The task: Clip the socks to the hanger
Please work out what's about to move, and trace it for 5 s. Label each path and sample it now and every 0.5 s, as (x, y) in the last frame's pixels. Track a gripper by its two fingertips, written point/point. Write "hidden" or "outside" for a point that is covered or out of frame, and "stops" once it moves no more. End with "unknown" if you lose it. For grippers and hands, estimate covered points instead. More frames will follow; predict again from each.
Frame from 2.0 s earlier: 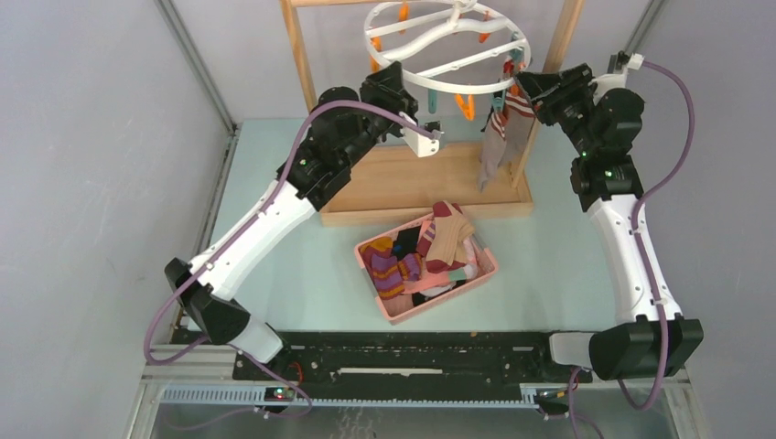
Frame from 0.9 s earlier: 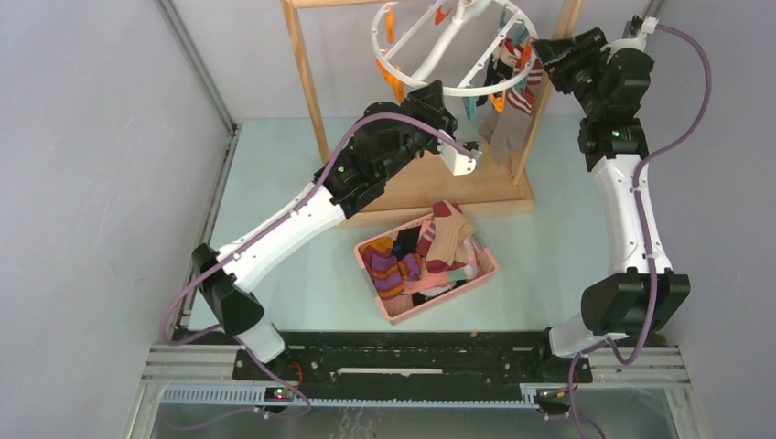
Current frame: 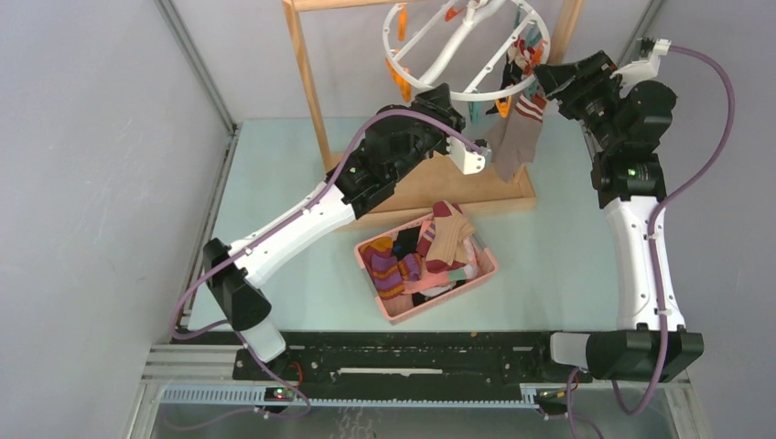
white round clip hanger: (466, 44) (448, 46) stops
grey sock with red-striped cuff: (507, 133) (497, 131) (501, 144) (489, 142) (485, 150) (483, 150) (483, 147) (494, 140) (491, 128) (491, 118) (493, 113)
grey sock with red-striped cuff: (525, 124) (513, 115) (516, 124) (510, 125) (509, 130) (507, 131) (504, 132) (512, 123) (510, 114) (506, 107) (504, 103)
orange clip: (503, 107) (485, 113) (477, 114) (462, 113) (454, 112) (452, 112) (452, 112) (481, 112) (497, 110) (503, 107) (506, 104)
robot's left gripper: (449, 87)/(449, 95) (437, 77)/(439, 93) (427, 84)/(435, 120) (411, 103)/(425, 142) (364, 146)/(392, 185) (352, 190)/(382, 225) (353, 200)/(382, 233) (352, 203)/(381, 236) (357, 202)/(385, 237) (368, 202)/(394, 237) (375, 192)/(400, 225)
robot's right gripper: (535, 66)/(549, 78) (532, 75)/(546, 86) (525, 89)/(539, 96) (477, 124)/(485, 123) (455, 147)/(460, 146) (470, 135)/(475, 134) (480, 132)/(486, 132) (510, 122)/(515, 123) (512, 102)/(517, 103) (519, 84)/(524, 85) (518, 79)/(523, 81)

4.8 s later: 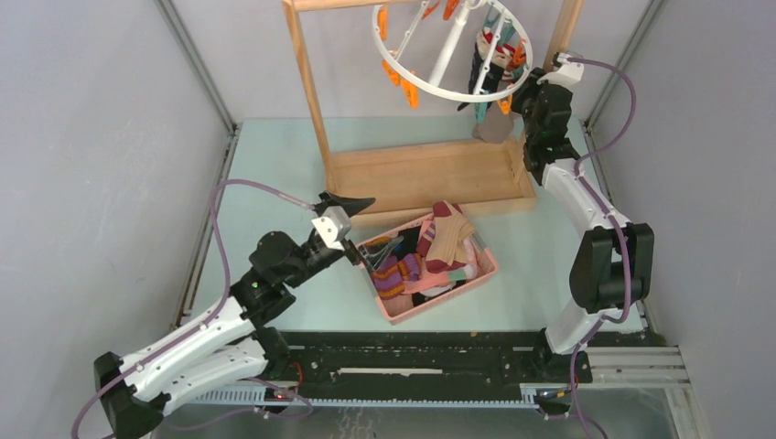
grey sock with red-striped cuff: (492, 112) (491, 117) (485, 123) (481, 132) (487, 150) (484, 153) (473, 157) (479, 149) stops
grey sock with red-striped cuff: (504, 102) (503, 108) (498, 116) (496, 122) (505, 120) (509, 127) stops
orange clip: (506, 104) (506, 104) (505, 104) (502, 104) (489, 108) (469, 111) (451, 112) (452, 112) stops
robot's left gripper: (376, 200)/(401, 234) (367, 156)/(394, 184) (369, 153)/(393, 179) (363, 155)/(387, 183) (360, 167)/(383, 194) (362, 179)/(384, 205) (364, 187)/(386, 211) (366, 193)/(387, 215) (356, 199)/(375, 216) (358, 220)/(376, 232) (359, 226)/(376, 235)
robot's right gripper: (517, 79)/(522, 81) (519, 69)/(525, 71) (513, 72)/(520, 74) (513, 89)/(526, 93) (509, 106)/(525, 109) (506, 123)/(522, 126) (512, 135)/(530, 136) (505, 152)/(529, 151) (479, 191)/(503, 181) (455, 244)/(472, 240) (451, 235)/(461, 236)

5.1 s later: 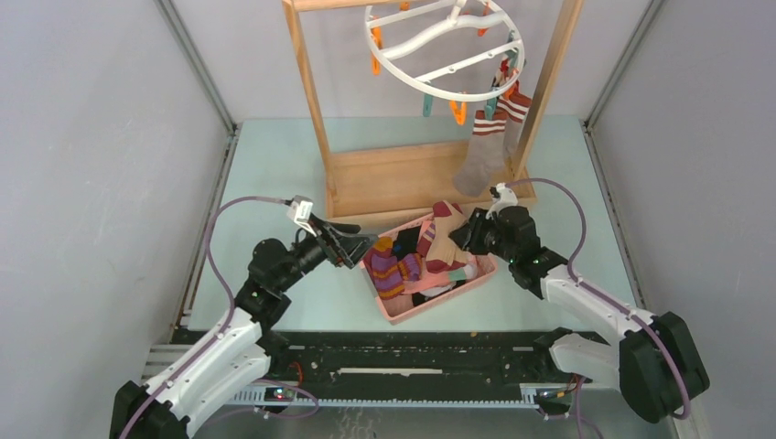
beige sock with maroon heel and toe: (441, 229) (445, 222) (433, 220) (406, 220) (392, 214) (394, 213) (393, 215) (395, 214) (399, 215) (396, 215) (400, 233)
robot's left gripper: (360, 226)/(376, 235) (363, 227)/(377, 235) (374, 224)/(383, 235) (384, 241)/(399, 272) (380, 229)/(401, 255) (386, 233)/(405, 261) (397, 231)/(414, 253) (407, 240)/(407, 240) (404, 252)/(404, 252) (388, 236)/(388, 236) (384, 225)/(384, 225)
robot's right gripper: (450, 235)/(457, 235) (458, 212)/(458, 212) (449, 205)/(449, 205) (418, 210)/(418, 210) (402, 203)/(402, 203) (402, 199)/(402, 199) (401, 199)/(401, 199) (402, 199)/(402, 199) (400, 176)/(405, 176) (405, 184)/(423, 182) (417, 195)/(435, 183)

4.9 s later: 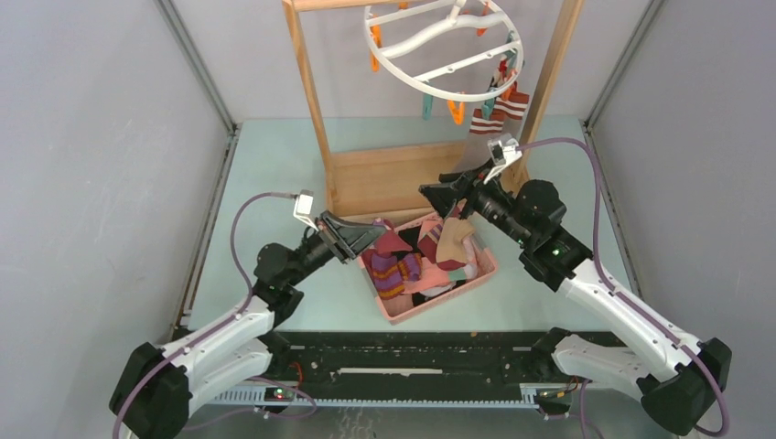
beige sock with maroon heel and toe: (399, 234) (409, 226) (409, 226) (406, 227) (392, 232) (408, 234) (409, 235) (410, 236) (411, 237) (419, 230) (441, 217)
robot's left gripper: (385, 226)/(385, 226) (377, 213)/(377, 213) (377, 213)/(377, 213) (378, 214)/(377, 214) (368, 210)/(362, 217) (358, 214)/(370, 248) (382, 208)/(400, 245) (407, 207)/(414, 232) (426, 199)/(429, 206) (399, 170)/(411, 188) (393, 162)/(403, 173)
robot's right gripper: (419, 189)/(438, 179) (398, 258)/(406, 224) (392, 242)/(398, 218) (393, 228)/(394, 228) (421, 211)/(421, 211) (434, 218)/(434, 218) (434, 222)/(434, 222) (433, 226)/(433, 226) (427, 235)/(427, 235) (441, 220)/(441, 220) (475, 183)/(475, 183)

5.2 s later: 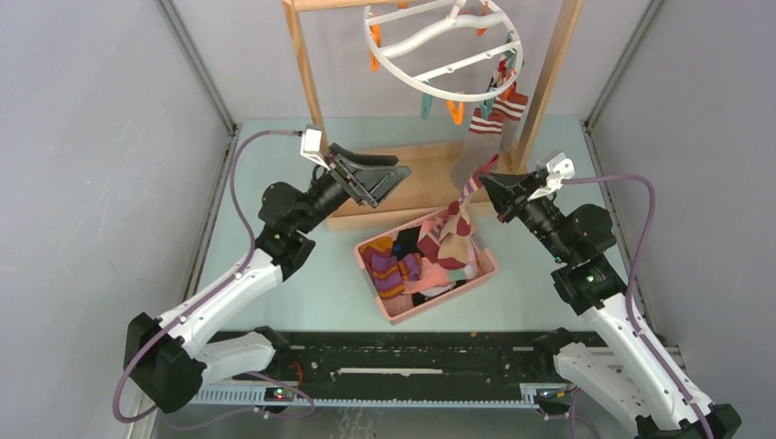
robot's left gripper: (397, 158)/(408, 167) (416, 139)/(435, 145) (425, 129)/(445, 133) (436, 124)/(456, 126) (439, 117)/(459, 118) (444, 112)/(462, 113) (448, 106)/(464, 107) (451, 104)/(466, 105) stops
robot's right gripper: (482, 172)/(482, 172) (473, 159)/(473, 159) stops

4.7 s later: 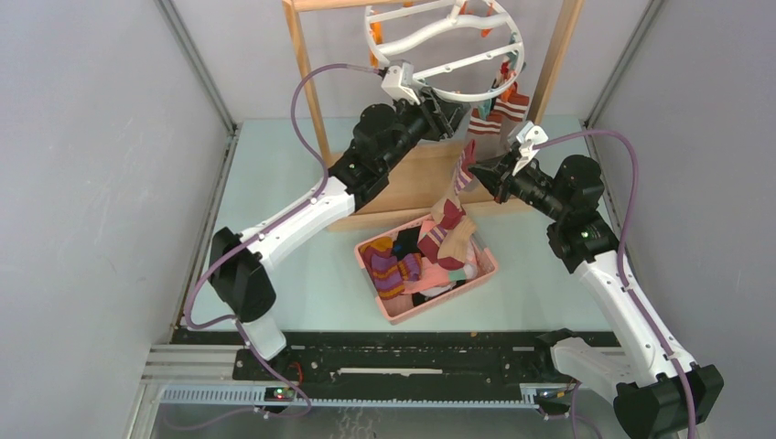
beige sock with maroon heel and toe: (450, 204) (450, 204) (450, 203) (449, 199) (446, 196) (444, 193) stops
robot's right gripper: (470, 164)/(470, 164) (469, 164)/(469, 164) (469, 163)/(469, 163) (460, 153)/(460, 153) (456, 149)/(456, 149) (453, 147)/(453, 147) (454, 146)/(454, 146) (452, 141)/(452, 141) (452, 141)/(452, 141) (452, 135)/(452, 135) (453, 132)/(453, 132)

